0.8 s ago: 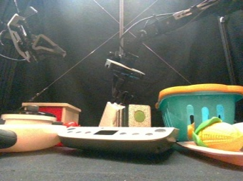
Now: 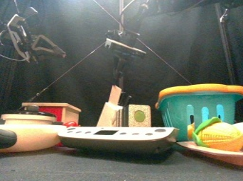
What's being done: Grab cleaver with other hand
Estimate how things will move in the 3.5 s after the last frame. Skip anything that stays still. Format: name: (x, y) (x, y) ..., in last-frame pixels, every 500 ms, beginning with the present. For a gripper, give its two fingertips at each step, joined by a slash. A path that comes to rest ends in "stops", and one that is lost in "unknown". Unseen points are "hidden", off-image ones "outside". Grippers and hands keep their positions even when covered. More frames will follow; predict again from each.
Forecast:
toy cleaver with black handle: (115, 95) (121, 71) (126, 53) (129, 52) (129, 52) (129, 50) stops
left gripper: (65, 54)/(63, 57) (65, 54)/(63, 57) (63, 52)/(61, 55) (61, 43)/(59, 47) (73, 41)/(73, 49) (88, 41)/(91, 53) (103, 52)/(102, 57) (111, 59)/(108, 59)
right gripper: (115, 78)/(119, 79) (124, 49)/(127, 50) (137, 29)/(140, 32) (150, 31)/(152, 34) (152, 31)/(154, 35) stops

